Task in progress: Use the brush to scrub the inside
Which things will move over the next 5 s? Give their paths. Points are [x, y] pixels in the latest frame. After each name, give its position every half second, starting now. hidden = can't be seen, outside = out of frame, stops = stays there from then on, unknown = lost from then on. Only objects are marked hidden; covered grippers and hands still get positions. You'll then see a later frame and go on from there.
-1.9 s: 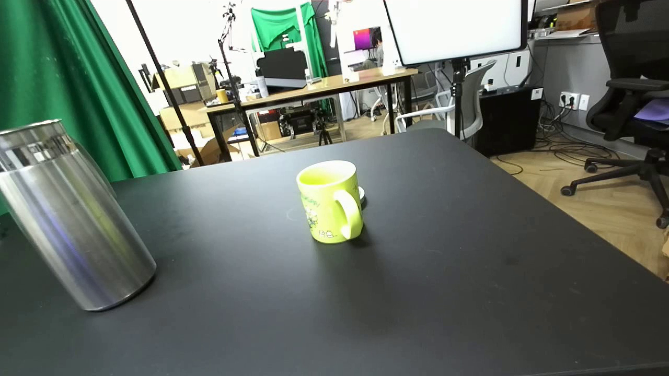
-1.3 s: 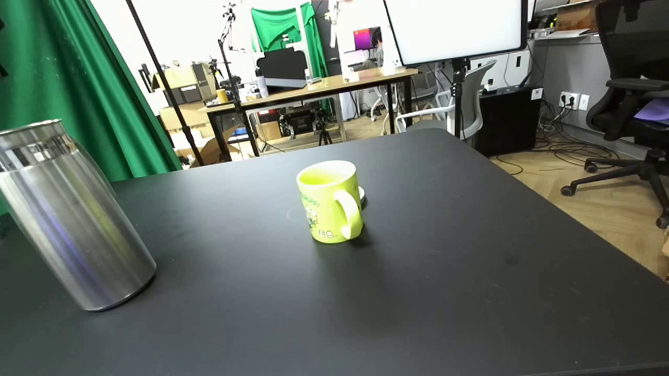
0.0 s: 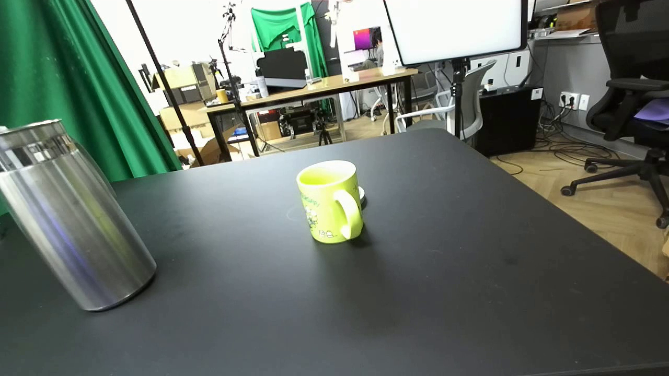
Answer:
white cleaning brush: [2, 128] [2, 123] [3, 120] hidden [2, 124] [2, 122] hidden [1, 115] [1, 128] stops

